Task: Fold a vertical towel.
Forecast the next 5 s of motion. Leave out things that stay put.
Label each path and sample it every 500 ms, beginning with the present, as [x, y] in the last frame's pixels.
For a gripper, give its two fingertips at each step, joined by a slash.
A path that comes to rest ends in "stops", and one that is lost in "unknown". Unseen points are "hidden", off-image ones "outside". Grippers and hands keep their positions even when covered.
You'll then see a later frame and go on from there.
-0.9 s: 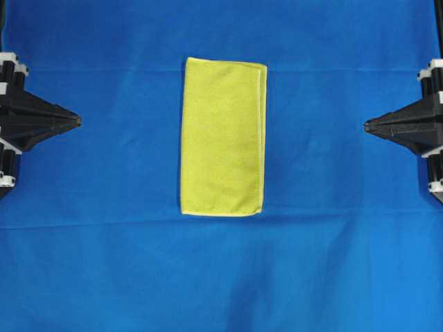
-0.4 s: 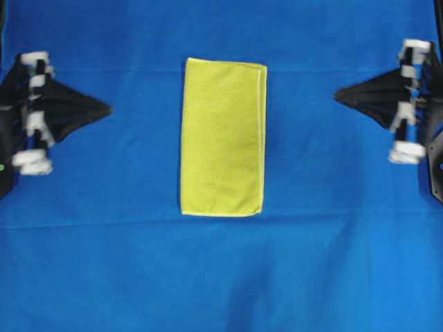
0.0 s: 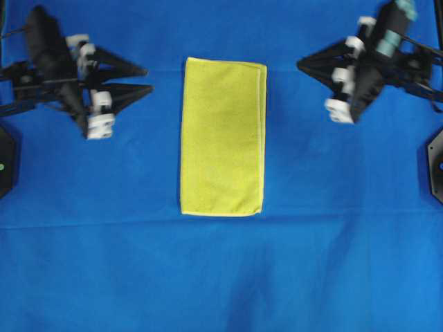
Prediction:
yellow towel: [223, 137] [223, 136] [224, 134] [224, 129] [224, 127] [228, 111] [232, 102] [233, 115] [233, 136] stops
robot's left gripper: [146, 69]/[153, 91] [171, 45]/[188, 75] [190, 46]/[207, 74] [200, 62]/[203, 67] [197, 63]/[200, 68] [201, 31]/[204, 36] [201, 28]/[205, 33] [202, 63]/[204, 70] [197, 130]/[197, 137] [201, 146]/[201, 152] [202, 141]/[204, 172]
robot's right gripper: [295, 74]/[302, 57] [257, 73]/[273, 40] [252, 79]/[268, 48] [256, 71]/[262, 59] [256, 69]/[262, 57] [256, 37]/[263, 25] [259, 28]/[266, 16] [269, 66]/[274, 52] [269, 127]/[272, 112] [267, 145]/[268, 130] [265, 174]/[268, 137]

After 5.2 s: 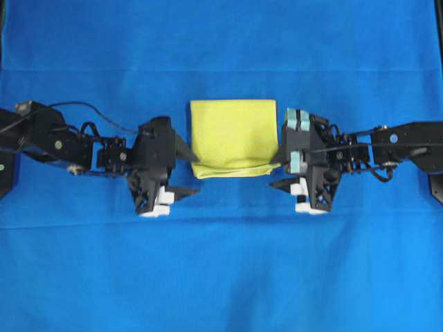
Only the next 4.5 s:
robot's left gripper: [200, 156]/[200, 191] [189, 162]/[185, 201] [151, 129]/[146, 175] [72, 103]/[67, 149] [49, 112]/[45, 153] stops
robot's right gripper: [269, 192]/[270, 154] [273, 192]/[273, 153] [306, 172]/[304, 125] [382, 149]/[379, 98] [389, 137]/[393, 96] stops

